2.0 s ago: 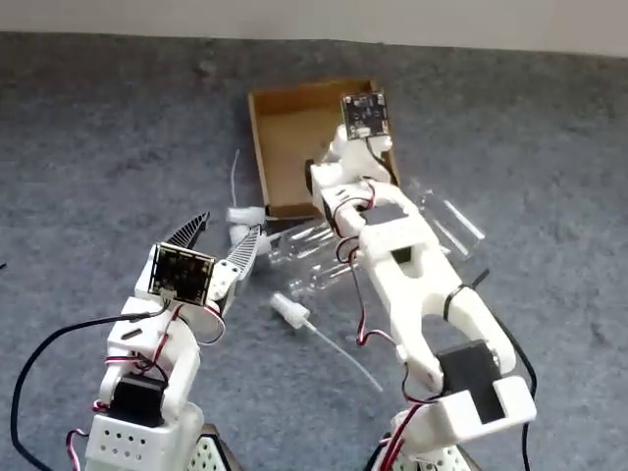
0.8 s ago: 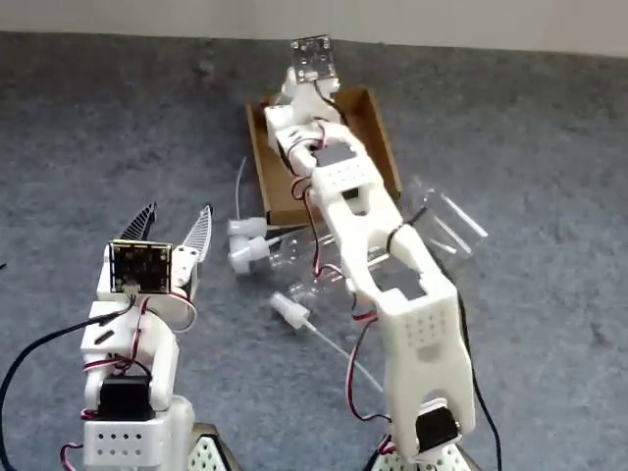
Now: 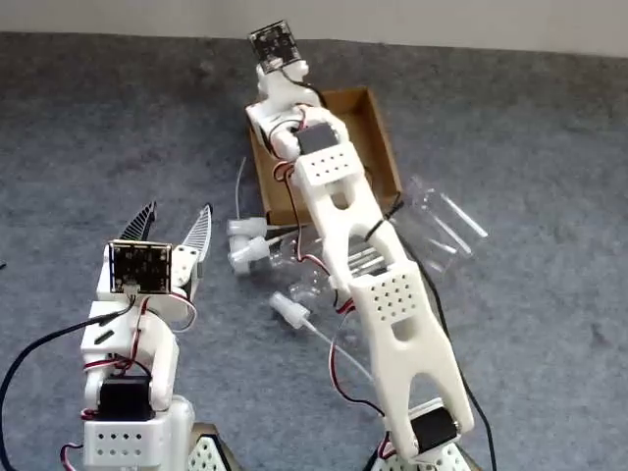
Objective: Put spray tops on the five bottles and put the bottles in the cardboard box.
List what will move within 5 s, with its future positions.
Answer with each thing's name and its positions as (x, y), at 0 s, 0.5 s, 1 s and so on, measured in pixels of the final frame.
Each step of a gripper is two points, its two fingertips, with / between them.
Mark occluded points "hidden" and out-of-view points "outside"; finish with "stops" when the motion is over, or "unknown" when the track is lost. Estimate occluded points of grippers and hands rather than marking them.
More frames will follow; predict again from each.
left gripper: (155, 203)/(209, 205) (156, 203)/(210, 205) (162, 202)/(216, 206) (163, 202)/(217, 206) (163, 202)/(217, 206) (163, 202)/(217, 206) (163, 202)/(217, 206) (156, 206)/(210, 211) (137, 215)/(194, 223) (148, 269)/(199, 279) (165, 304)/(214, 314)
right gripper: (262, 107)/(295, 99) (261, 107)/(296, 99) (258, 106)/(298, 97) (252, 96)/(303, 88) (252, 96)/(305, 88) (253, 93)/(307, 84) (259, 72)/(317, 63) (320, 87)/(382, 81) (441, 100)/(507, 102) (474, 163)/(530, 161) (437, 213)/(484, 192)

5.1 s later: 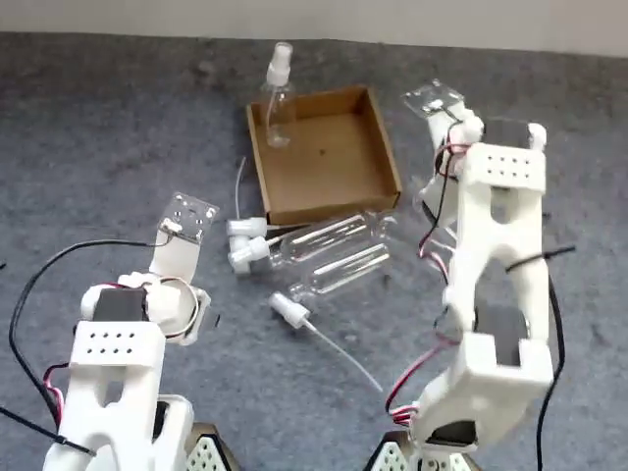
clear plastic bottle: (449, 218) (461, 221) (473, 225) (541, 251) (533, 295) hidden hidden hidden hidden hidden hidden
left gripper: (169, 309)/(217, 320) (170, 309)/(218, 319) (171, 308)/(219, 318) (171, 308)/(219, 318) (171, 309)/(219, 320) (171, 309)/(219, 320) (171, 309)/(219, 320) (171, 311)/(219, 323) (171, 310)/(219, 322) (171, 309)/(219, 320) (189, 299)/(235, 312)
right gripper: (428, 222)/(472, 196) (443, 228)/(480, 205) (458, 234)/(488, 214) (527, 258)/(557, 242) (519, 303)/(549, 287) (498, 299)/(530, 286) (496, 271)/(528, 259) (487, 278)/(518, 264) (487, 280)/(517, 265) (484, 287)/(514, 270) (476, 289)/(507, 272)

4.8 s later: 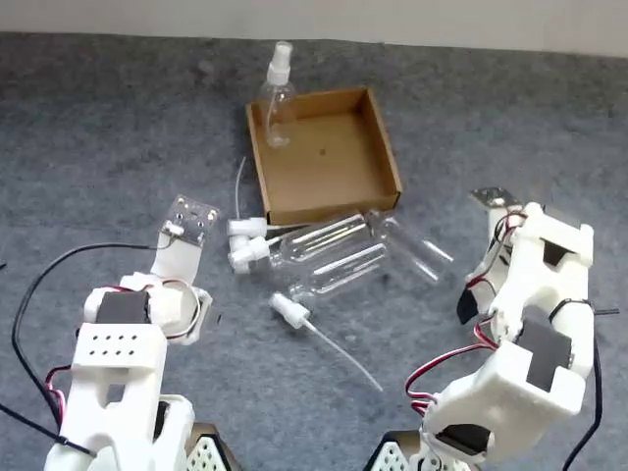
white spray top with tube: (306, 324) (306, 324) (306, 324) (293, 315) (286, 310) (286, 310) (275, 318) (261, 328) (247, 339) (215, 343) (194, 299)
left gripper: (171, 308)/(219, 318) (216, 285)/(259, 302) (247, 291)/(285, 313) (228, 293)/(266, 313) (182, 287)/(225, 300) (204, 293)/(256, 293) (215, 299)/(261, 297) (218, 304)/(256, 302) (222, 310)/(251, 307) (209, 313)/(234, 315) (176, 269)/(209, 267)
right gripper: (481, 294)/(511, 279) (470, 281)/(500, 263) (466, 288)/(496, 270) (463, 292)/(493, 274) (463, 292)/(493, 274) (458, 291)/(488, 272) (457, 292)/(487, 273) (457, 293)/(487, 274) (457, 294)/(487, 276) (457, 294)/(487, 276) (387, 302)/(417, 278)

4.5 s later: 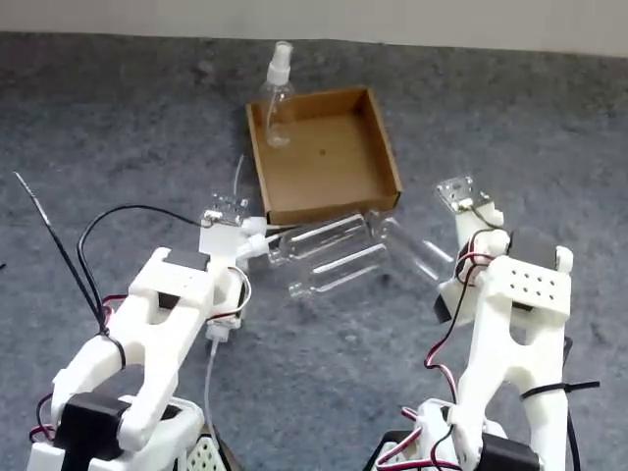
clear plastic bottle: hidden hidden hidden (278, 307) (277, 308) (276, 310) (286, 302) (299, 293) (300, 293) (300, 289) (303, 276)
white spray top with tube: (215, 343) (194, 299) (173, 254) (152, 209) (186, 223) (221, 237) (247, 244) (264, 247) (264, 248) (266, 246) (278, 234)
left gripper: (209, 313)/(234, 315) (176, 269)/(209, 267) (144, 225)/(183, 219) (111, 181)/(157, 172) (153, 195)/(192, 190) (194, 209)/(227, 208) (222, 220)/(250, 222) (237, 227)/(263, 231) (238, 231)/(260, 234) (228, 234)/(251, 236) (202, 232)/(228, 229)
right gripper: (457, 294)/(487, 276) (387, 302)/(417, 278) (316, 309)/(347, 280) (245, 317)/(278, 283) (243, 318)/(274, 281) (240, 319)/(271, 279) (248, 310)/(279, 269) (259, 297)/(291, 257) (260, 296)/(292, 257) (261, 288)/(296, 253) (270, 268)/(309, 240)

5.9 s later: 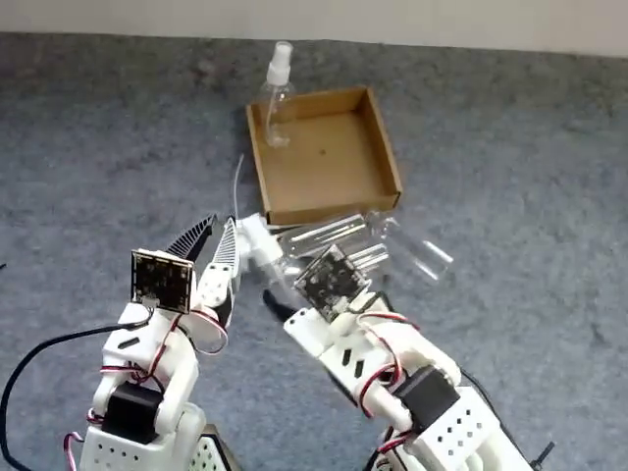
clear plastic bottle: (301, 295) (316, 227) (307, 183) (263, 177) (291, 204) (316, 220) (329, 139) (331, 88) (335, 88) (340, 99) (343, 106)
white spray top with tube: (271, 252) (294, 177) (289, 129) (244, 121) (286, 160) (323, 186) (342, 101) (341, 46) (342, 49) (345, 63) (347, 72)
left gripper: (215, 215)/(232, 218) (210, 231)/(244, 240) (215, 236)/(264, 257) (234, 223)/(292, 267) (225, 223)/(286, 255) (213, 223)/(279, 241) (181, 220)/(251, 232) (168, 218)/(239, 224) stops
right gripper: (265, 291)/(303, 261) (281, 217)/(326, 197) (272, 170)/(321, 154) (226, 162)/(276, 144) (254, 183)/(311, 167) (283, 198)/(343, 184) (306, 118)/(353, 114) (315, 77)/(353, 74) (320, 81)/(356, 78) (324, 92)/(360, 90) (326, 98)/(364, 95)

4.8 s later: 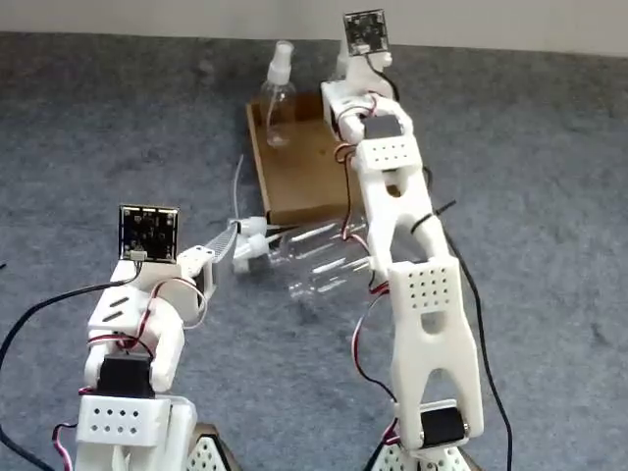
clear plastic bottle: (413, 246) (413, 246) (413, 246) (413, 246) (413, 246) (413, 246) (412, 247) (411, 247) (409, 247) (415, 252) (428, 303)
left gripper: (167, 218)/(237, 223) (167, 218)/(237, 223) (167, 218)/(237, 223) (167, 218)/(237, 223) (167, 218)/(237, 223) (167, 218)/(237, 224) (168, 219)/(237, 225) (168, 219)/(237, 226) (169, 220)/(237, 227) (169, 220)/(237, 227) (169, 226)/(237, 238)
right gripper: (327, 99)/(362, 97) (325, 95)/(367, 93) (324, 92)/(372, 88) (322, 68)/(376, 65) (330, 57)/(389, 52) (387, 89)/(452, 86) (415, 145)/(474, 137) (403, 202)/(451, 186) (391, 260)/(427, 235) (403, 263)/(432, 242) (414, 313)/(444, 293)

